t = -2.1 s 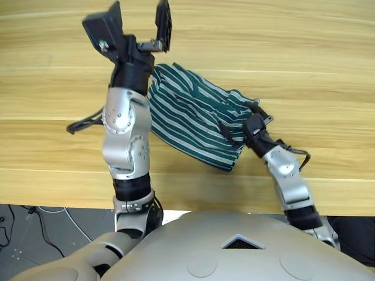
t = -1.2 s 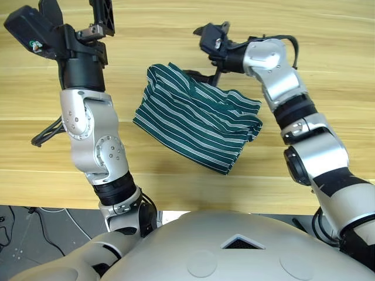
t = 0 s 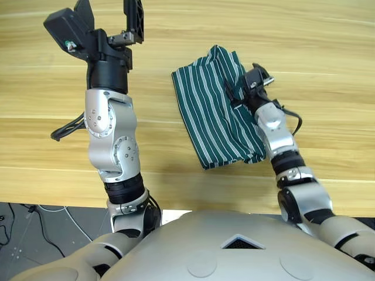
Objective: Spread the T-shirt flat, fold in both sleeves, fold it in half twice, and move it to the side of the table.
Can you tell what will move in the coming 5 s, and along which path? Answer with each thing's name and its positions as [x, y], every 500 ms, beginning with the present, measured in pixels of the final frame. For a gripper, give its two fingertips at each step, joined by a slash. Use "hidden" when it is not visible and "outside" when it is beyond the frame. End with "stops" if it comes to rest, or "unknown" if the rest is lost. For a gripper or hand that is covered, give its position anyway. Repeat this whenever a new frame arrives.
left gripper: [82, 0]/[132, 0] [90, 15]/[132, 0] [97, 36]/[145, 81] [176, 136]/[168, 155] [195, 149]/[189, 168] [210, 160]/[206, 179] [211, 157]/[207, 179] [213, 156]/[205, 174] [207, 150]/[199, 170] [203, 154]/[199, 166] [198, 158]/[197, 161]
right gripper: [225, 81]/[253, 63] [254, 65]/[288, 66] outside [285, 112]/[287, 84] [277, 125]/[278, 98] [270, 132]/[274, 105] [267, 131]/[272, 103] [264, 132]/[270, 104] [262, 134]/[268, 106] [261, 132]/[268, 105] [258, 136]/[264, 108]

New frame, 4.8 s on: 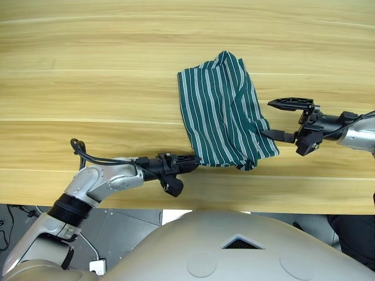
left gripper: [200, 159]/[199, 163] [194, 156]/[193, 159] [190, 155]/[189, 157] stops
right gripper: [260, 132]/[267, 104] [255, 143]/[259, 115] [253, 153]/[253, 127] [249, 155]/[248, 138] [247, 151]/[246, 144] [256, 150]/[256, 146] [265, 149]/[265, 147] [268, 148]/[267, 133] [270, 148]/[269, 119] [261, 158]/[260, 127] [253, 168]/[252, 136]

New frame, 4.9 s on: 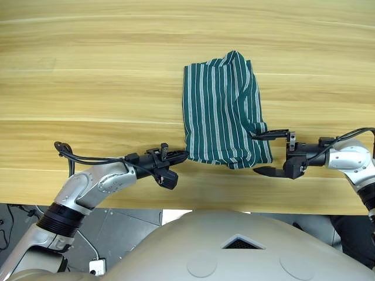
green striped T-shirt: [225, 112] [225, 112] [225, 112] [224, 112] [222, 110] [220, 111] [219, 118] [221, 119] [222, 108] [220, 103] [223, 99]
left gripper: [190, 153]/[189, 155] [190, 153]/[189, 155] [190, 153]/[189, 155] [190, 153]/[189, 155] [190, 151]/[190, 154] [188, 145]/[188, 148] [179, 133]/[179, 136] [190, 143]/[191, 145] [175, 94]/[177, 96] [176, 84]/[178, 86] [173, 69]/[177, 70]
right gripper: [253, 169]/[251, 138] [257, 161]/[256, 128] [254, 159]/[253, 137] [251, 157]/[250, 145] [249, 149]/[248, 141] [252, 143]/[252, 136] [266, 147]/[267, 138] [250, 128]/[251, 119] [256, 96]/[257, 88] [253, 91]/[255, 84] [254, 82]/[259, 74]

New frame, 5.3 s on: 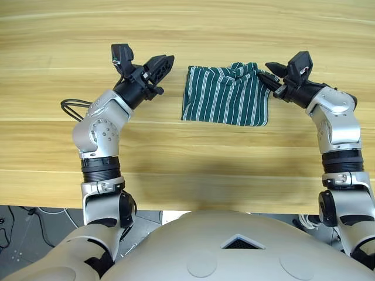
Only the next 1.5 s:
left gripper: [166, 55]/[174, 56] [160, 49]/[178, 49] [137, 23]/[162, 18] [124, 7]/[152, 0]
right gripper: [258, 74]/[265, 64] [275, 26]/[314, 5] [236, 49]/[265, 23] [212, 63]/[236, 34]

